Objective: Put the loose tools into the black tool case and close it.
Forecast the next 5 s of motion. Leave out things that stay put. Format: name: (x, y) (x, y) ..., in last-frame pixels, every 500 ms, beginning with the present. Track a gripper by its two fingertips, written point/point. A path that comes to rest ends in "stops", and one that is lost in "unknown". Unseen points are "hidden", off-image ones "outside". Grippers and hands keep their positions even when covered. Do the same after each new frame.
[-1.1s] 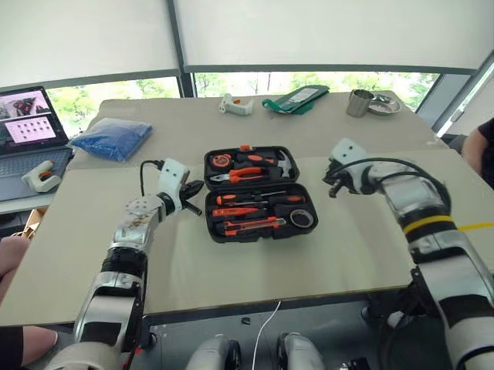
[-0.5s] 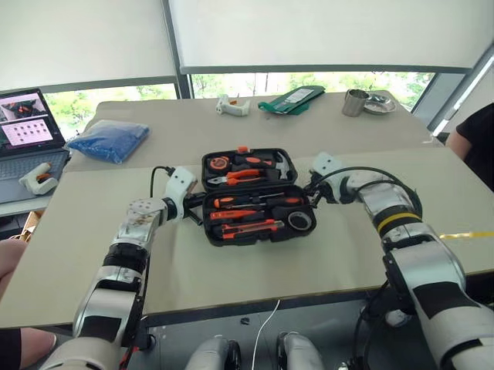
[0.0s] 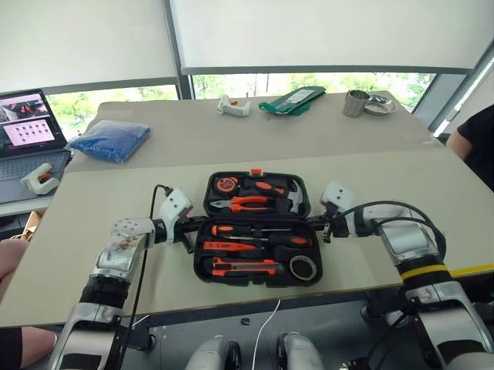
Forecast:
black tool case: (258, 230) (264, 230) (266, 230) (266, 230) (264, 228) (262, 227) (262, 226) (262, 208) (264, 228) (268, 238) (270, 236)
left gripper: (208, 219)/(208, 223) (212, 221)/(212, 225) (183, 209)/(198, 217) (210, 201)/(218, 206) (218, 199)/(222, 202) (216, 199)/(219, 203) (216, 199)/(219, 202) (205, 183)/(210, 188) (199, 210)/(206, 224) (185, 199)/(195, 215) (201, 199)/(205, 208)
right gripper: (305, 220)/(306, 224) (308, 215)/(309, 218) (333, 209)/(335, 211) (317, 201)/(319, 204) (312, 198)/(314, 201) (303, 198)/(305, 201) (297, 198)/(299, 201) (304, 178)/(306, 182) (323, 204)/(320, 213) (340, 247)/(337, 254) (321, 264)/(319, 268)

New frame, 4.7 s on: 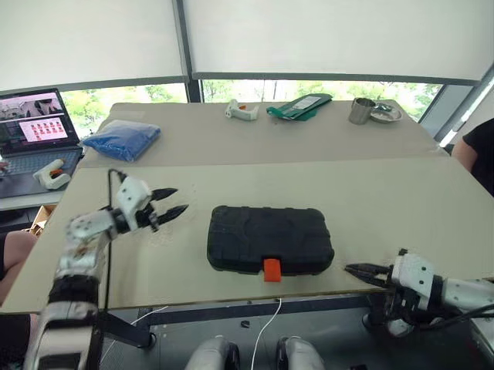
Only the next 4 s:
black tool case: (269, 240) (270, 234) (261, 214) (261, 214) (259, 214) (256, 214) stops
left gripper: (178, 190)/(189, 205) (216, 205)/(216, 210) (210, 216)/(210, 220) (246, 180)/(247, 183) (258, 204)/(258, 208) (257, 205)/(257, 208) (256, 206)/(256, 209) (259, 208)/(259, 211) (252, 211)/(255, 218)
right gripper: (346, 265)/(344, 269) (304, 264)/(303, 267) (301, 220)/(301, 223) (311, 210)/(310, 214) (300, 217)/(299, 220) (291, 224)/(289, 227) (281, 231)/(279, 234) (276, 214)/(274, 217) (298, 226)/(297, 229)

